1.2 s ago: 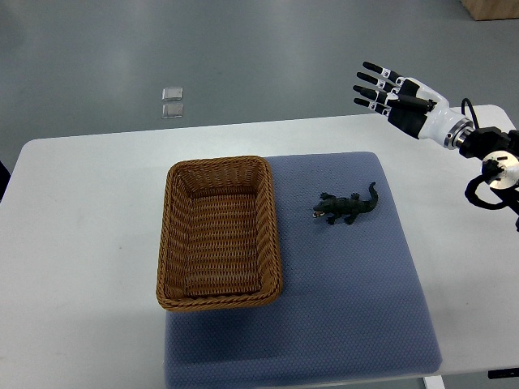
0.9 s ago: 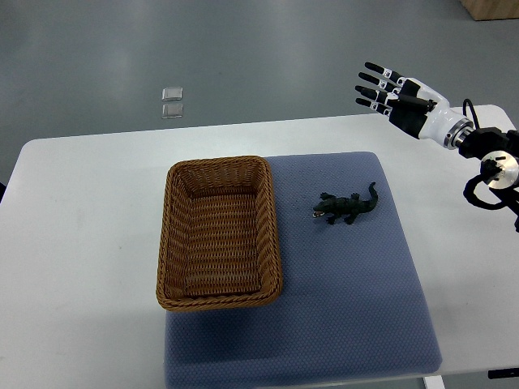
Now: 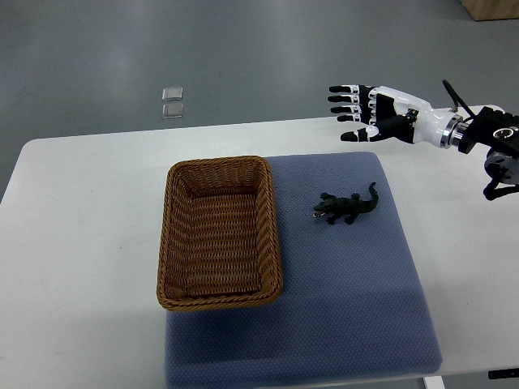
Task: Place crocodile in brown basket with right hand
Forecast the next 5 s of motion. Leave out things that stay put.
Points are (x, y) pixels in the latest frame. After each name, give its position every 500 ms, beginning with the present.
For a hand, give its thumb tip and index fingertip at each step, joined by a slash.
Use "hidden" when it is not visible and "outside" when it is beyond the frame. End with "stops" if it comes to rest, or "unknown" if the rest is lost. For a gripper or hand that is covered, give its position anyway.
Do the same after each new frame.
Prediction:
dark green toy crocodile: (346, 206) (346, 206) (346, 206) (346, 206) (346, 206) (346, 206) (346, 206) (347, 206) (349, 207) (349, 204) (347, 193)
white and black robot hand: (341, 137)/(337, 119) (351, 183)/(328, 137) (383, 201)/(331, 169) (372, 205)/(317, 175) (364, 216)/(310, 188) (367, 223)/(316, 195) (365, 224)/(315, 196) (361, 225)/(313, 199) (359, 222)/(323, 200) (357, 219)/(323, 198) (354, 208)/(320, 188)

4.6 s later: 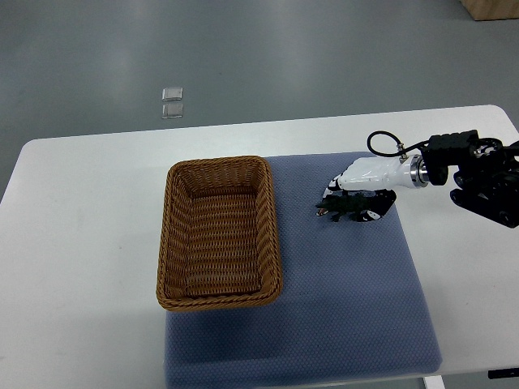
dark green toy crocodile: (349, 203) (346, 191) (343, 178) (331, 161) (285, 144) (224, 170) (209, 188) (216, 241) (217, 252) stops
white and black robot hand: (357, 218)/(323, 198) (353, 205)/(319, 185) (349, 192)/(315, 172) (337, 176)/(304, 155) (292, 159)/(257, 138) (242, 181)/(192, 168) (227, 199)/(176, 189) (229, 210)/(169, 196) (222, 181)/(162, 145) (257, 145)/(225, 95) (307, 121)/(300, 78)

